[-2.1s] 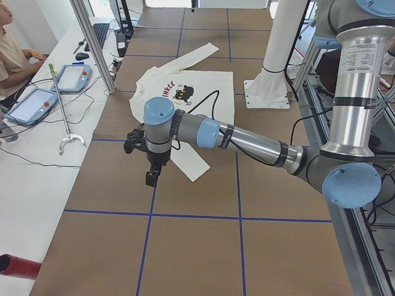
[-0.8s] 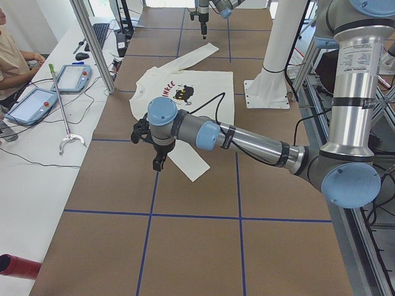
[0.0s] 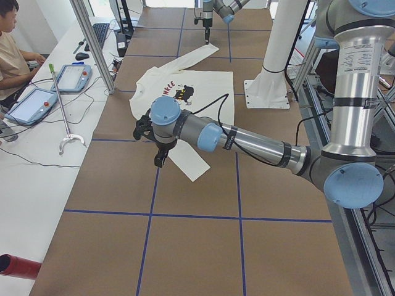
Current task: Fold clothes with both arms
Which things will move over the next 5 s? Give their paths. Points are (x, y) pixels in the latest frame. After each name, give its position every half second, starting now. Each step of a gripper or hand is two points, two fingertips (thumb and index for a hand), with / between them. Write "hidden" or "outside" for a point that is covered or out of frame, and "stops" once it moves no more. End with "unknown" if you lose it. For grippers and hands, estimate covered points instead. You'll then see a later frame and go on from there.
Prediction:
robot's left gripper: (162, 163)/(171, 144) (164, 165)/(172, 146) (165, 166)/(173, 147) (165, 166)/(173, 147) (164, 166)/(173, 147) (163, 164)/(172, 145) (161, 163)/(171, 144) (162, 160)/(170, 141) (177, 158)/(180, 142) (186, 172)/(188, 158) (193, 181)/(194, 168)
robot's right gripper: (208, 45)/(208, 43) (210, 44)/(210, 43) (210, 45)/(210, 43) (210, 45)/(210, 44) (203, 46)/(203, 46) (187, 53)/(187, 53) (182, 89)/(182, 89) (178, 105)/(182, 103) (178, 82)/(184, 80) (177, 66)/(183, 65) (178, 66)/(184, 65)

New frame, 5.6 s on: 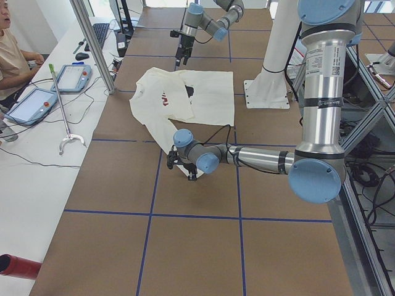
cream long-sleeve shirt: (181, 105) (180, 103) (180, 101) (180, 99) stops
robot's left gripper: (195, 180)/(196, 173) (196, 159)/(196, 159) (189, 107)/(189, 107) (179, 67)/(179, 67) (189, 64)/(189, 61) (190, 75)/(189, 62) (182, 84)/(183, 70) stops
robot's right gripper: (178, 67)/(185, 66) (179, 67)/(185, 66) (180, 61)/(185, 60) (181, 45)/(184, 42) (181, 36)/(185, 34) (189, 49)/(192, 46) (212, 70)/(217, 66) (226, 76)/(230, 71) (230, 77)/(234, 72) (233, 76)/(235, 74) (234, 73)/(234, 73)

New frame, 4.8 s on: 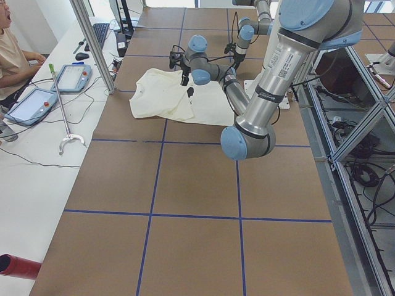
hand on the left: (38, 64)/(43, 64) (38, 64)/(43, 64) (38, 64)/(43, 64) (24, 45)/(27, 42) (8, 26)/(11, 21) (8, 27)/(11, 22) (9, 28)/(11, 23) (9, 29)/(11, 24) (9, 27)/(11, 22) stops
robot's left gripper: (182, 84)/(182, 70) (194, 92)/(192, 78) (211, 114)/(208, 102) (224, 122)/(220, 113) (231, 127)/(227, 119) (232, 129)/(229, 123) (233, 128)/(231, 124) (233, 125)/(233, 125) (238, 109)/(238, 109) (232, 99)/(232, 99) (196, 101)/(196, 101)
robot's right gripper: (234, 74)/(234, 74) (234, 71)/(234, 71) (234, 69)/(234, 69) (234, 69)/(234, 69) (234, 69)/(235, 69) (235, 69)/(235, 69) (234, 69)/(234, 69) (234, 69)/(234, 69) (236, 66)/(236, 66) (229, 61)/(229, 61) (200, 59)/(200, 59)

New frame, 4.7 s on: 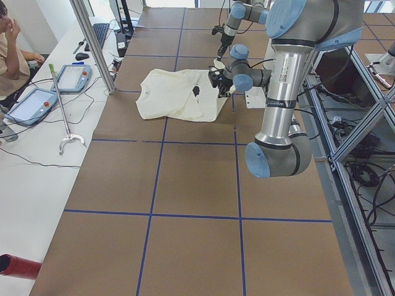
cream long-sleeve shirt: (183, 94) (176, 94) (169, 93) (166, 94) (165, 94) (165, 95) (165, 95) (165, 95) (165, 95) (166, 95) (179, 90)
hand on the left: (9, 24)/(12, 20) (8, 25)/(11, 20) (7, 26)/(10, 20) (6, 25)/(7, 19) (6, 25)/(7, 19) (6, 25)/(6, 18) (6, 25)/(8, 19) (7, 27)/(12, 21) (8, 29)/(15, 22) (29, 52)/(35, 51) (38, 63)/(43, 64)
robot's left gripper: (220, 98)/(220, 97) (187, 102)/(187, 101) (164, 109)/(164, 109) (149, 113)/(149, 113) (147, 111)/(146, 110) (146, 109)/(146, 101) (147, 110)/(147, 102) (149, 110)/(149, 102) (150, 110)/(150, 101) stops
robot's right gripper: (220, 61)/(220, 61) (191, 59)/(191, 59) (170, 60)/(170, 60) (157, 63)/(157, 63) (156, 65)/(156, 65) (171, 68)/(174, 65) (186, 70)/(190, 67) (188, 70)/(193, 67) (189, 70)/(193, 68) (191, 69)/(191, 69) (212, 63)/(212, 63)

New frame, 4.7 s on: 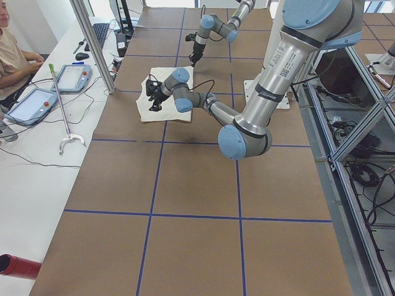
cream long-sleeve shirt: (166, 94) (186, 87) (206, 80) (216, 77) (215, 77) (214, 77) (213, 77) (212, 78) (202, 83) (190, 89) (180, 94)
robot's left gripper: (150, 110)/(150, 101) (153, 106)/(153, 97) (172, 100)/(171, 91) (203, 99)/(199, 89) (216, 105)/(212, 96) (216, 106)/(213, 99) (215, 106)/(212, 100) (210, 103)/(210, 103) (177, 102)/(177, 102) (144, 97)/(144, 96) (151, 93)/(150, 87)
robot's right gripper: (193, 67)/(194, 67) (226, 62)/(227, 62) (251, 60)/(252, 58) (232, 58)/(236, 54) (217, 58)/(223, 56) (216, 59)/(221, 56) (215, 59)/(221, 56) (214, 58)/(220, 56) (213, 60)/(219, 59) (214, 63)/(220, 63) (212, 74)/(218, 73)

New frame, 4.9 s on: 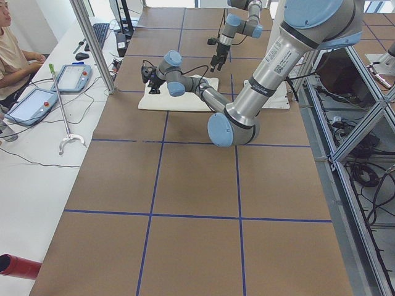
robot's left gripper: (150, 93)/(149, 87) (156, 95)/(155, 88) (157, 95)/(156, 89) (157, 95)/(156, 89) (158, 95)/(157, 88) (158, 95)/(157, 88) (158, 95)/(157, 88) (177, 94)/(175, 87) (211, 103)/(207, 95) (218, 109)/(215, 101) (218, 110)/(215, 104)
robot's right gripper: (212, 73)/(218, 71) (207, 81)/(214, 79) (207, 82)/(214, 79) (209, 83)/(215, 80) (210, 83)/(216, 80) (211, 83)/(215, 82) (213, 82)/(213, 82) (214, 78)/(214, 78) stops

